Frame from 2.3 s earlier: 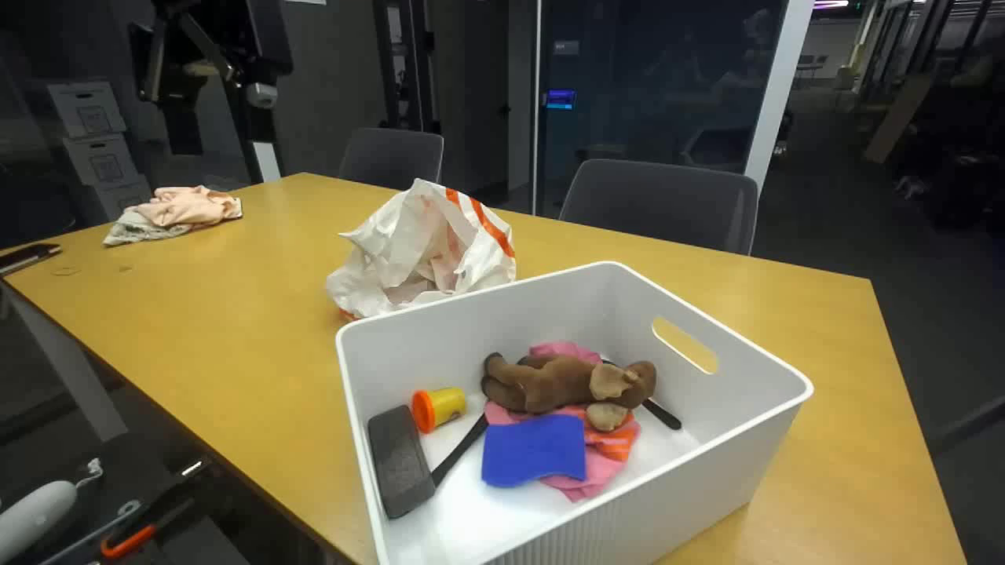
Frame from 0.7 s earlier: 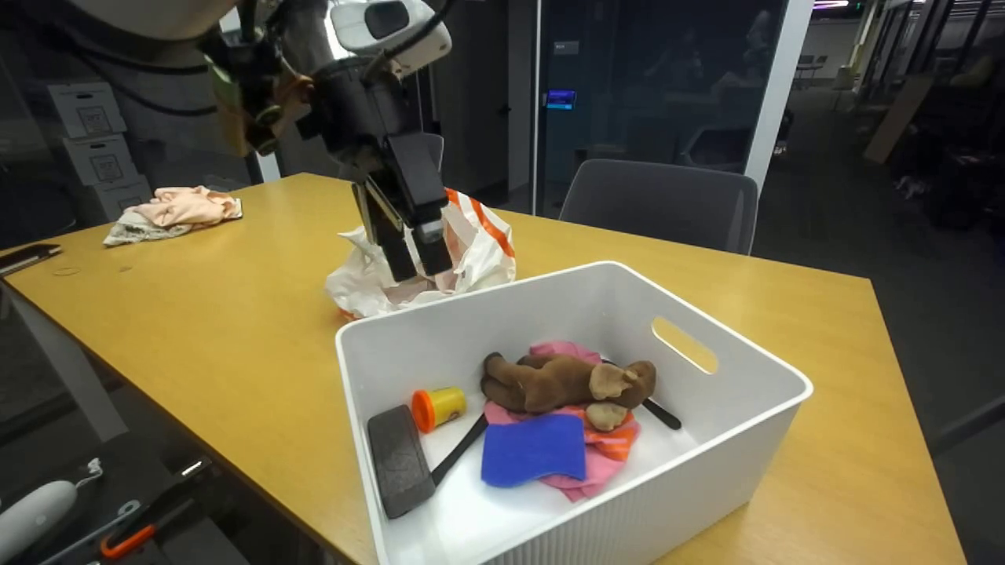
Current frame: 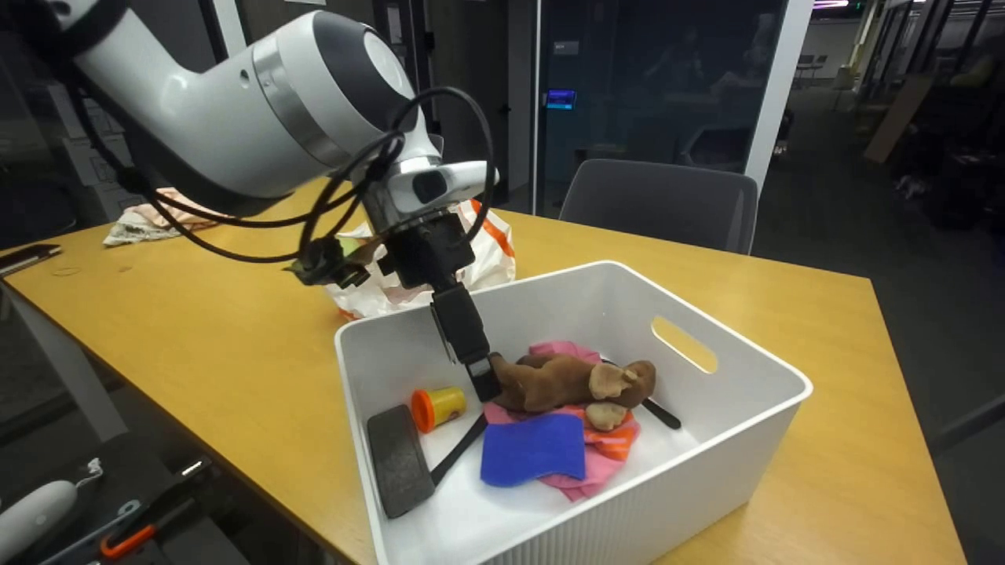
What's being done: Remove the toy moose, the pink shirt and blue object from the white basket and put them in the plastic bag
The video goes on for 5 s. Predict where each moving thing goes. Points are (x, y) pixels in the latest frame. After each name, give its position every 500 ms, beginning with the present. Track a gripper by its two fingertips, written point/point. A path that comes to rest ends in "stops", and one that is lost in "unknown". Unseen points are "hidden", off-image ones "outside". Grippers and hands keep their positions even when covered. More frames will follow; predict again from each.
brown toy moose: (568, 386) (568, 386) (568, 386) (568, 384) (569, 382) (574, 389) (603, 376) (582, 303) (540, 212) (499, 121) (406, 141)
gripper: (493, 394)/(482, 372) (493, 391)/(482, 365) (550, 393)/(532, 362) (552, 399)/(535, 365) (548, 403)/(541, 382) (544, 401)/(543, 396) (573, 381)/(572, 377) (646, 300)/(643, 298) (649, 142)/(644, 142) (496, 111)/(493, 112) (388, 136)/(385, 137)

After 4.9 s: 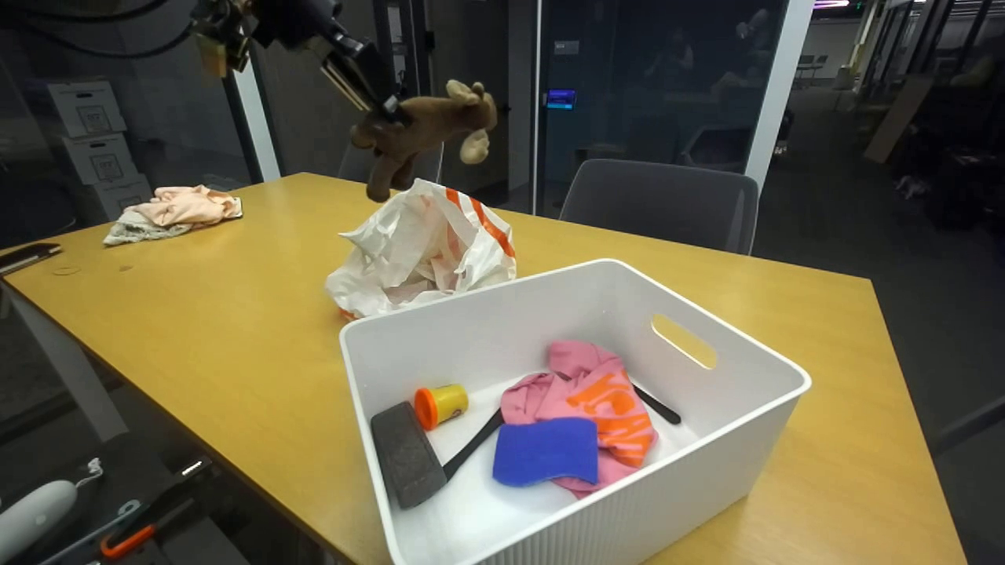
brown toy moose: (424, 130) (359, 171) (353, 212) (401, 224) (424, 247) (442, 254) (464, 268) stops
gripper: (410, 125)/(407, 126) (346, 163)/(343, 165) (346, 206)/(343, 208) (416, 210)/(413, 212) (417, 249)/(414, 249) (432, 250)/(422, 247) (460, 247)/(447, 243) (553, 198)/(546, 211) (645, 240)/(630, 272) (621, 313)/(607, 336) (618, 388)/(604, 400)

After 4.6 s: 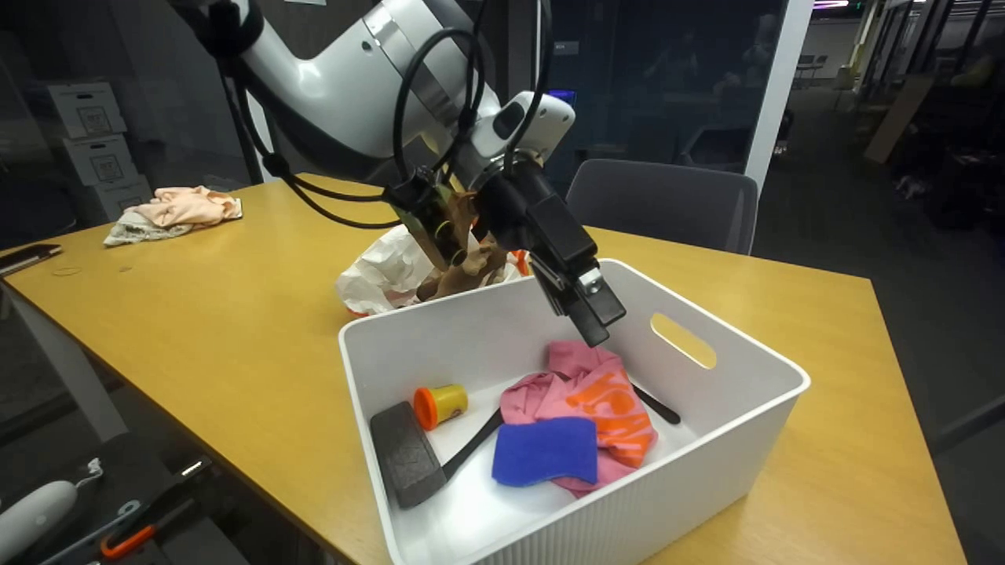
pink shirt with orange print: (578, 414) (578, 414) (578, 414) (578, 414) (578, 414) (578, 417) (578, 419) (579, 420) (584, 422) (594, 420) (598, 419)
blue sponge: (545, 450) (545, 450) (545, 450) (545, 450) (545, 450) (543, 474) (542, 490) (542, 490) (550, 489) (570, 487) (573, 488)
gripper: (618, 319)/(604, 341) (612, 413)/(599, 418) (561, 465)/(551, 439) (542, 441)/(547, 410) (536, 460)/(545, 422) (538, 499)/(548, 458) (535, 509)/(543, 484) (531, 530)/(544, 474) (528, 527)/(538, 481) (565, 522)/(565, 512) (565, 506)/(565, 498)

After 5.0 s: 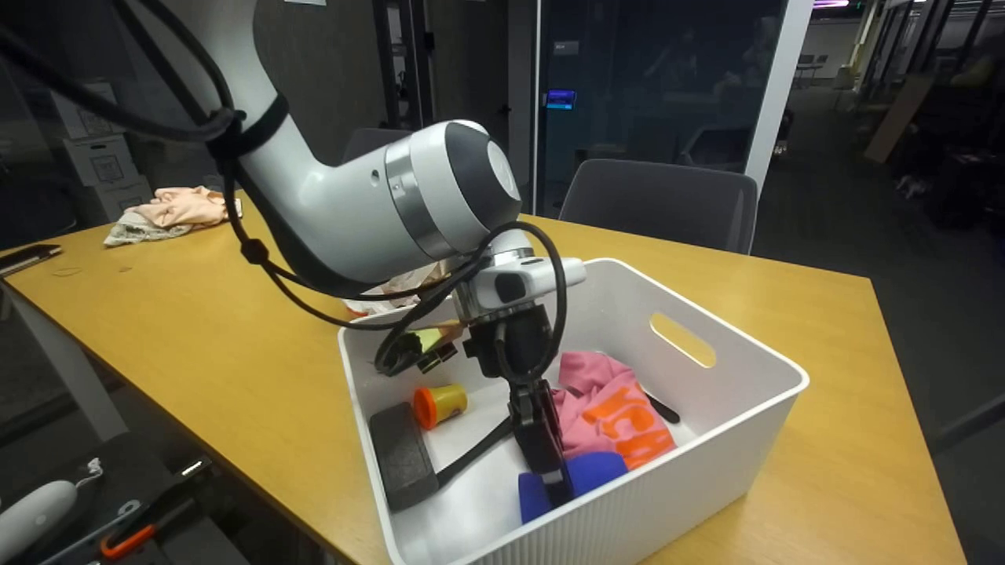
pink shirt with orange print: (598, 419) (598, 419) (598, 419) (601, 421) (600, 428) (591, 437) (601, 432) (659, 374) (702, 320) (662, 252) (566, 174)
blue sponge: (573, 488) (575, 489) (576, 490) (583, 494) (586, 504) (583, 501) (603, 477) (654, 402) (693, 338) (655, 263) (566, 182)
gripper: (565, 506)/(565, 498) (554, 472)/(555, 437) (540, 472)/(541, 422) (598, 504)/(584, 445) (613, 543)/(591, 482) (601, 562)/(591, 521) (613, 524)/(610, 512) (654, 443)/(654, 442) (697, 376)/(697, 376) (720, 289)/(720, 289) (610, 183)/(610, 183)

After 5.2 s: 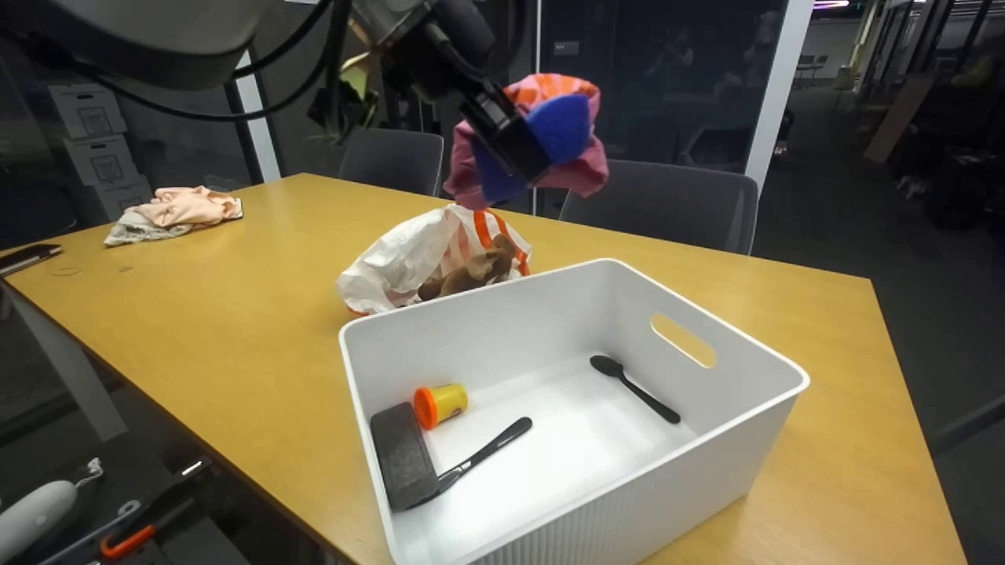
pink shirt with orange print: (528, 143) (411, 186) (368, 224) (422, 262) (438, 267) (441, 264) (436, 264) (431, 265) (434, 266) stops
blue sponge: (531, 149) (413, 181) (364, 208) (427, 245) (453, 255) (466, 257) (456, 266) (445, 276) (450, 287) (457, 299) (470, 300)
gripper: (547, 184)/(547, 184) (427, 218)/(427, 218) (382, 225)/(382, 225) (449, 262)/(448, 263) (481, 290)/(480, 290) (480, 276)/(480, 275) (462, 274)/(461, 273) (448, 292)/(447, 291) (454, 308)/(449, 295) (464, 324)/(449, 297) (477, 290)/(460, 266)

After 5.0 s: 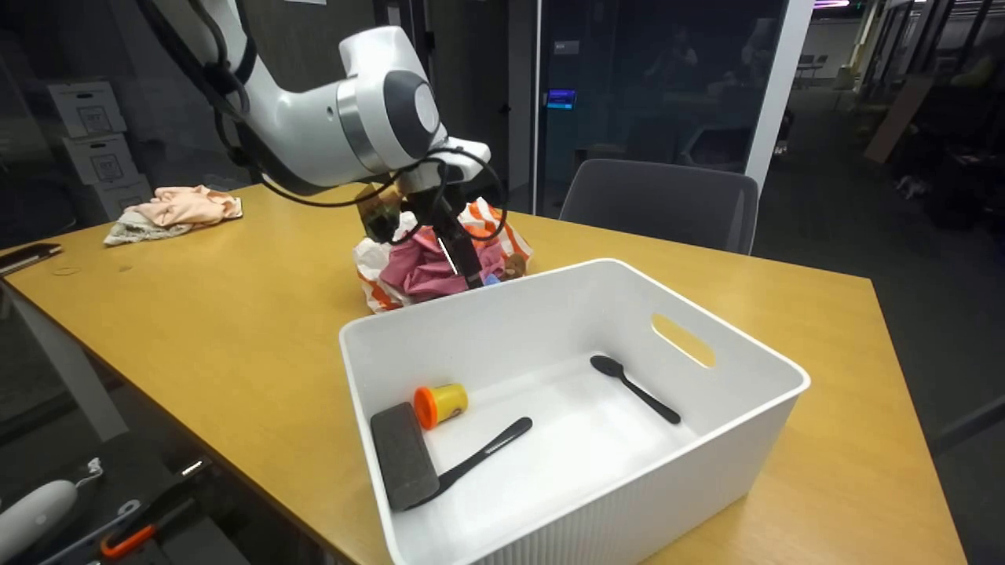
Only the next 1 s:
gripper: (477, 290)/(460, 266) (503, 231)/(478, 222) (507, 178)/(475, 181)

